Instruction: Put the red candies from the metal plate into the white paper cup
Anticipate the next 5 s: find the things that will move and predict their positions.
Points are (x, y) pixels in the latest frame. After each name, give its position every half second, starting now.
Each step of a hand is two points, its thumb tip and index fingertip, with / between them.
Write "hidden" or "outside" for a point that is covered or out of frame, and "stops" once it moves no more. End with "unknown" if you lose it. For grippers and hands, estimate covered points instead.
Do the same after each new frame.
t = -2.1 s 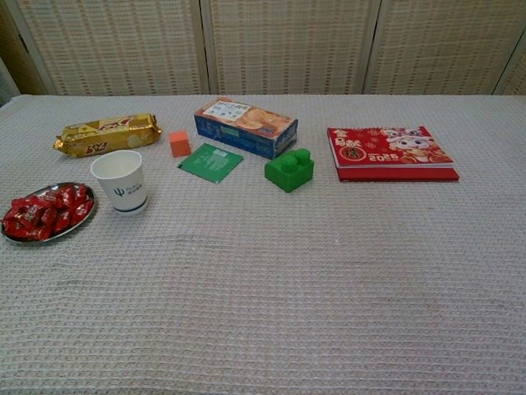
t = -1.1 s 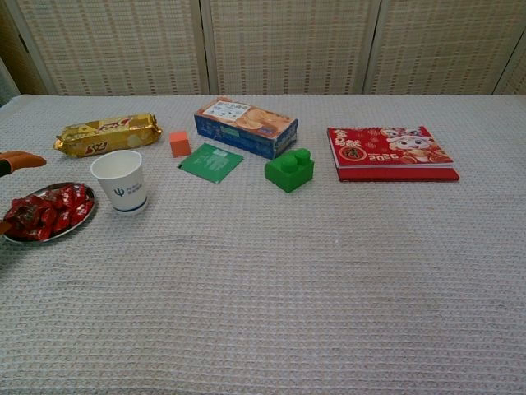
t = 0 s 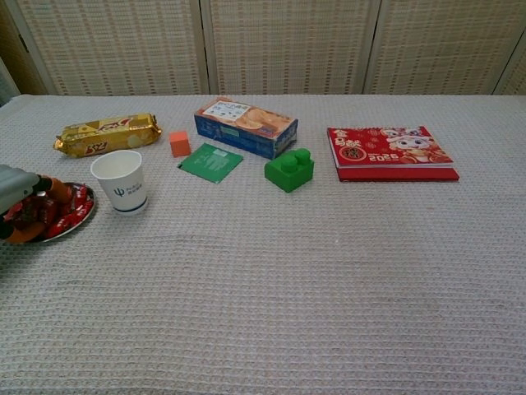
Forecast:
red wrapped candy: (59, 224) (47, 220) (48, 220) (47, 214) (42, 185) (68, 142) (119, 152) (126, 165) (127, 169) (124, 181) (123, 191)
red wrapped candy: (48, 207) (34, 207) (28, 206) (27, 200) (21, 169) (46, 125) (98, 135) (108, 147) (115, 151) (121, 154) (125, 156)
red wrapped candy: (25, 236) (10, 247) (19, 264) (11, 275) stops
red wrapped candy: (12, 232) (5, 242) (4, 248) stops
five-fingered robot hand: (44, 226)/(67, 202) (37, 230)/(52, 212) (41, 219)/(49, 211) (40, 213)/(46, 208) (34, 184)/(39, 179) (61, 139)/(65, 135) (115, 149)/(118, 143) (124, 159)/(128, 154) (130, 162)/(134, 157) (130, 165)/(142, 149) (123, 169)/(145, 142)

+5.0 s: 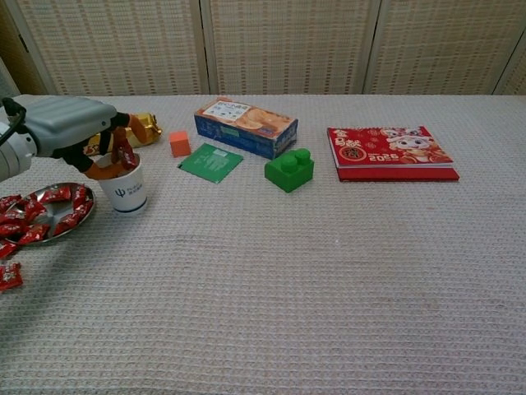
red wrapped candy: (34, 209) (34, 209) (34, 209) (34, 209) (39, 207) (45, 207) (39, 208) (37, 209) (36, 213) (35, 195) (37, 164)
five-fingered robot hand: (123, 169)/(145, 142) (107, 167)/(130, 138) (36, 197)/(67, 145) (21, 229)/(39, 184) (12, 235)/(47, 193) (21, 230)/(54, 207) (23, 230)/(46, 212) (25, 227)/(38, 218) (26, 228)/(32, 222) (28, 211)/(30, 204) (31, 179)/(32, 172)

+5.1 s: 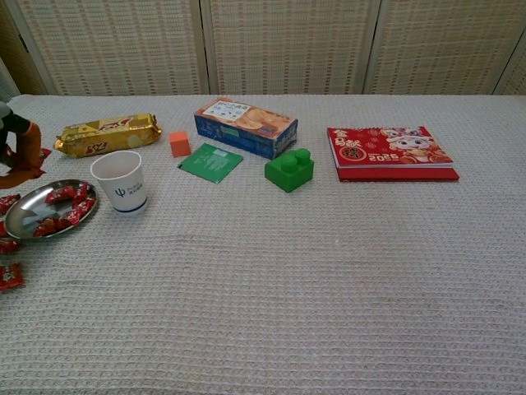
red wrapped candy: (37, 158) (87, 148) (119, 158) (124, 165) (122, 170) (123, 175) stops
red wrapped candy: (8, 246) (8, 246) (8, 246) (8, 246) (8, 246) (8, 246) (8, 246) (8, 247) (9, 248) (11, 250) (25, 256)
red wrapped candy: (1, 230) (1, 230) (1, 230) (1, 230) (1, 230) (1, 230) (1, 230) (1, 230) (1, 231) (3, 239) (9, 251)
five-fingered robot hand: (31, 173)/(33, 165) (82, 162)/(85, 155) (114, 171)/(120, 161) (118, 175)/(135, 156) (119, 174)/(147, 143) (92, 179)/(124, 134) outside outside (0, 255)/(10, 207) (0, 269)/(17, 218) (3, 277)/(33, 226)

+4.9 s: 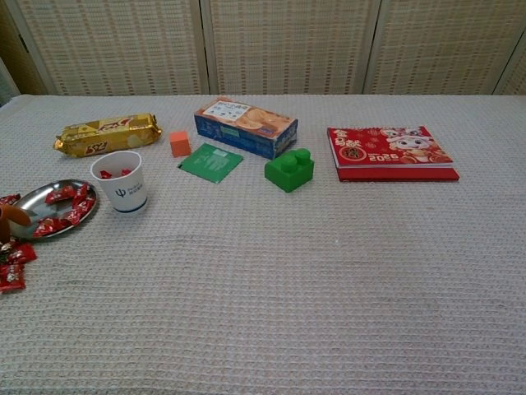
red wrapped candy: (11, 278) (24, 286) (33, 289) stops
red wrapped candy: (21, 254) (42, 261) (36, 262) (24, 265) (13, 269) (7, 270) (5, 269) (7, 268) (9, 266) (8, 257) (8, 257)
red wrapped candy: (7, 249) (18, 258) (16, 261) (11, 264) (5, 266) (1, 267) (0, 265) (0, 251) (0, 227) (41, 186) (104, 153)
five-fingered robot hand: (0, 276)/(30, 224) (13, 281)/(48, 235) (22, 287)/(49, 256) (20, 287)/(35, 269) (20, 284)/(20, 274) (17, 281)/(12, 275) (15, 279)/(10, 273) (14, 263)/(9, 258) (15, 236)/(10, 231) (58, 193)/(54, 188) (119, 160)/(118, 153)

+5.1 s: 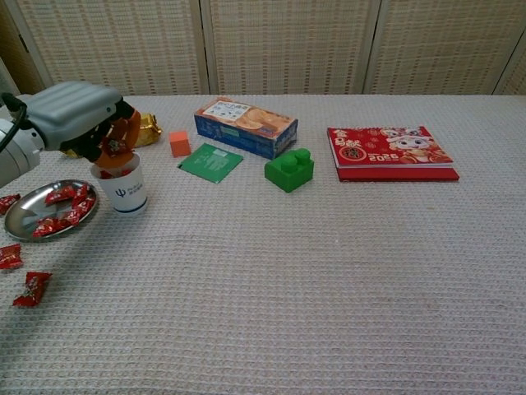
red wrapped candy: (32, 290) (32, 290) (32, 290) (32, 290) (32, 290) (30, 295) (28, 304) (31, 285) (75, 183) (110, 161) (120, 170)
red wrapped candy: (117, 146) (110, 158) (113, 167) (116, 171) stops
five-fingered robot hand: (131, 154)/(131, 146) (131, 165)/(128, 159) (130, 165)/(148, 122) (96, 180)/(124, 109) (39, 252)/(75, 191) (19, 301)/(50, 263) (23, 314)/(36, 296) (25, 294)/(35, 280) (69, 192)/(76, 179) (104, 162)/(116, 142) (64, 194)/(82, 166)

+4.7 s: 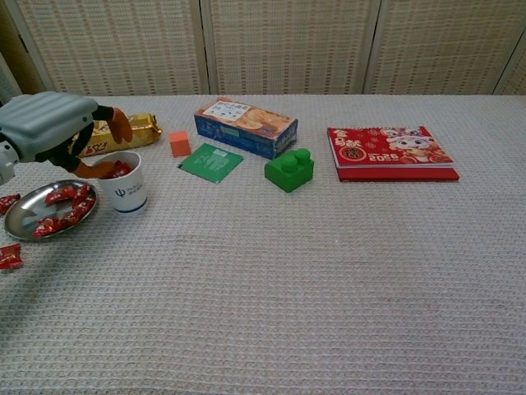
red wrapped candy: (8, 257) (8, 257) (8, 257) (9, 260) (4, 259) (33, 177) (118, 151) (127, 165) stops
five-fingered robot hand: (114, 165)/(129, 140) (30, 213)/(51, 183) (2, 268)/(23, 239) (8, 268)/(18, 256) (3, 267)/(9, 253) (33, 183)/(35, 170) (117, 157)/(119, 146) (116, 160)/(136, 124) (78, 158)/(99, 108) (10, 206)/(36, 156) (0, 224)/(17, 184)

